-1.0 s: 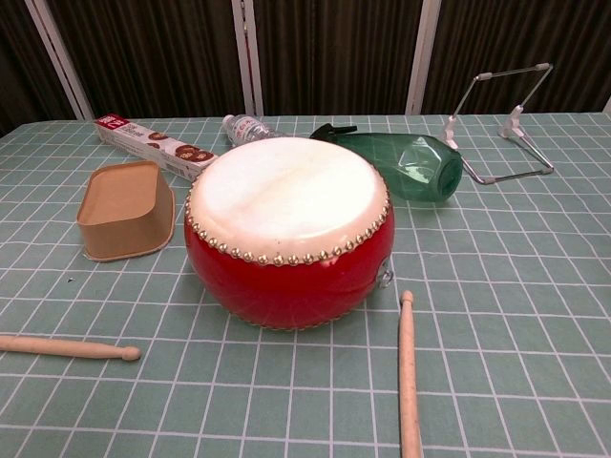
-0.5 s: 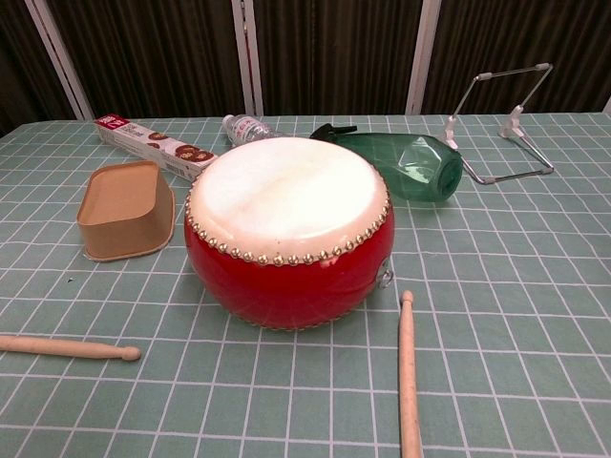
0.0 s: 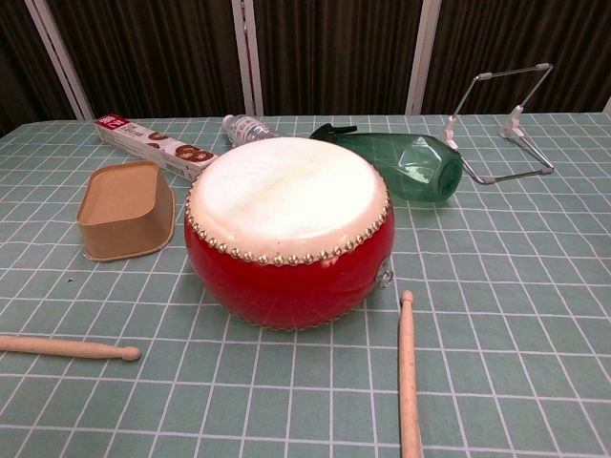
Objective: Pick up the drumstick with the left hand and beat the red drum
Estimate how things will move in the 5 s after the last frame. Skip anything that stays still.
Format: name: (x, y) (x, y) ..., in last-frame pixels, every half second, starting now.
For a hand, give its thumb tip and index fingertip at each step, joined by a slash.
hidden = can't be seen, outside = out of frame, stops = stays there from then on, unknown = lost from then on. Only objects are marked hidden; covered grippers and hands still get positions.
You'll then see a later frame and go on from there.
wooden drumstick: (34, 345) (34, 345) (34, 345) (34, 345) (34, 347) (33, 347) (28, 300) (18, 165) (105, 102) (215, 136) (185, 161)
left robot hand: outside outside (0, 348)/(0, 307) (0, 357)/(10, 328) (0, 359)/(14, 336) (0, 356)/(8, 338) (0, 336)/(5, 318) outside (63, 122)/(69, 94) (177, 156)/(185, 131) (155, 187)/(163, 163)

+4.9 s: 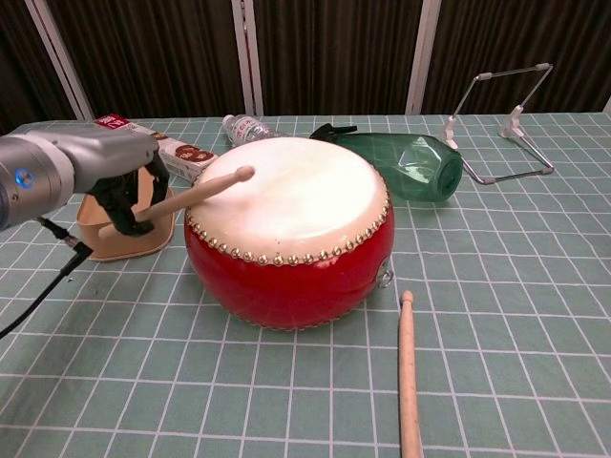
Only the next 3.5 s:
wooden drumstick: (179, 201) (210, 2) (189, 132) (136, 221) (129, 154) (24, 239) (45, 270) (59, 364)
left robot hand: (147, 228)/(157, 203) (187, 25)/(191, 0) (156, 145)/(161, 120) (105, 242)/(117, 219) (81, 173)/(89, 146) (13, 261)/(20, 243) (36, 299)/(43, 288) (16, 318)/(63, 251)

